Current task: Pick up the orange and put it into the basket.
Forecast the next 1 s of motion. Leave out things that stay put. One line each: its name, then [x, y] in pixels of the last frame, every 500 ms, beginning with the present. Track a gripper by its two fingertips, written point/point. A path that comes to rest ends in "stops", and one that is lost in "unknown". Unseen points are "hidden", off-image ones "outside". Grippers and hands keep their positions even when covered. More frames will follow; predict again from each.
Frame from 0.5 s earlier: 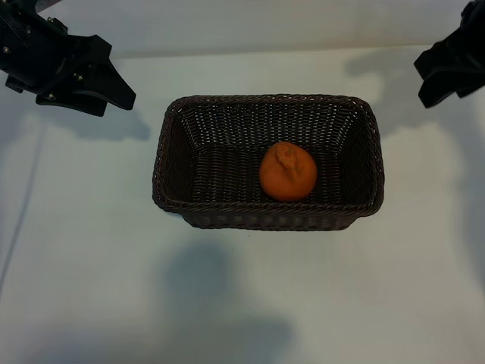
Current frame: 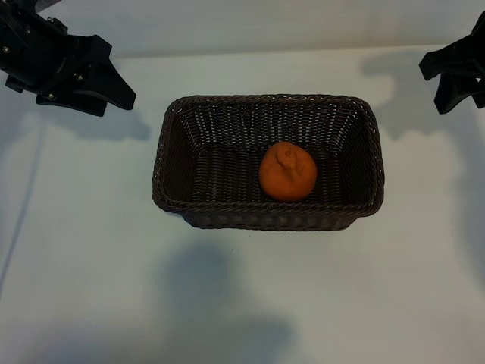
robot's right gripper: [442, 107]/[475, 102] [438, 106]/[471, 103] [426, 105]/[458, 104]

